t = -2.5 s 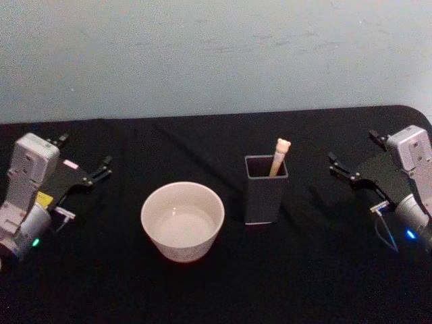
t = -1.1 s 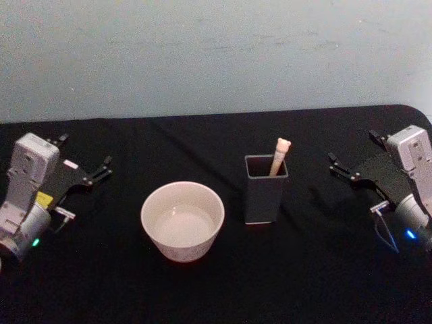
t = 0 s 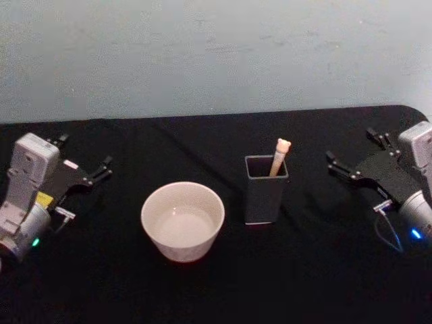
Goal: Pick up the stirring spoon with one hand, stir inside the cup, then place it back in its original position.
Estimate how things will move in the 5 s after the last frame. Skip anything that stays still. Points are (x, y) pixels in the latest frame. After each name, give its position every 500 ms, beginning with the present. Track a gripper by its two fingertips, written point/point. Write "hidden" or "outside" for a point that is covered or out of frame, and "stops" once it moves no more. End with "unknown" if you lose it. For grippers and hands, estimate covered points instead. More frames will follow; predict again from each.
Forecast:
metal spoon with cream handle: (272, 178) (272, 178) (272, 178) (272, 178) (272, 178) (272, 178) (271, 178) (271, 171) (268, 150) (263, 121) (227, 136)
robot's right gripper: (331, 155)/(369, 133) (317, 163)/(349, 141) (285, 166)/(311, 143) (265, 160)/(290, 138) (263, 160)/(288, 138) (266, 156)/(284, 140) (273, 151)/(280, 145) (272, 148)/(278, 143) (274, 119)/(280, 113) (274, 88)/(281, 81) (229, 104)/(235, 96)

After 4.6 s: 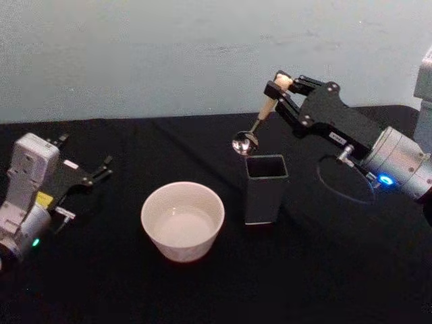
metal spoon with cream handle: (262, 115) (219, 141) (201, 162) (190, 180) (187, 191) (193, 193) (187, 203) (186, 207) (193, 202) (200, 196) (195, 195)
robot's right gripper: (271, 85)/(277, 78) (222, 110)/(228, 102) (192, 156)/(197, 147) (180, 172)/(184, 162) (178, 172)/(182, 162) (193, 174)/(198, 164) (189, 191)/(193, 181) (173, 182)/(178, 172) (181, 171)/(186, 162) (195, 173)/(199, 164) (193, 192)/(198, 182)

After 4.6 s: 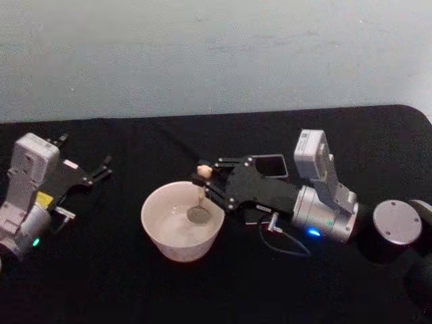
metal spoon with cream handle: (201, 195) (193, 195) (186, 195) (178, 195) (194, 192) (201, 203) (185, 214) (176, 200) (187, 189) (204, 196) (192, 199)
robot's right gripper: (196, 176)/(201, 167) (190, 193)/(195, 183) (171, 190)/(176, 180) (172, 176)/(177, 166) (189, 173)/(194, 163) (198, 185)/(203, 176) (178, 199)/(182, 188) (168, 178)/(172, 169) (182, 169)/(187, 160) (199, 177)/(203, 167) (184, 195)/(189, 185)

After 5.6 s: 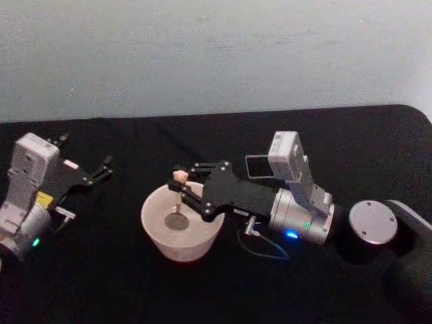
metal spoon with cream handle: (178, 201) (186, 183) (193, 165) (223, 125) (257, 130) (275, 142) (269, 163) (266, 172) (264, 179) (266, 179) (270, 177)
robot's right gripper: (173, 181)/(177, 171) (184, 171)/(189, 162) (189, 145)/(195, 135) (225, 103)/(231, 92) (271, 103)/(277, 92) (278, 119)/(284, 110) (267, 140)/(273, 132) (262, 154)/(267, 146) (261, 157)/(266, 150) (256, 161)/(268, 145) (251, 169)/(275, 138)

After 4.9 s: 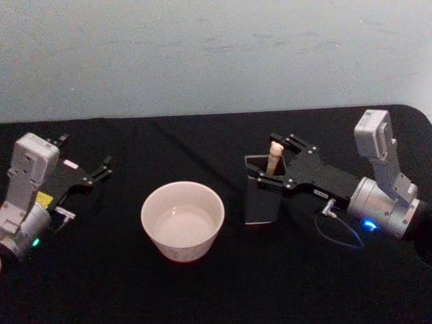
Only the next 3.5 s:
robot's right gripper: (251, 167)/(273, 139) (251, 156)/(278, 124) (305, 88)/(344, 67) (305, 141)/(341, 127) (301, 146)/(337, 131) stops

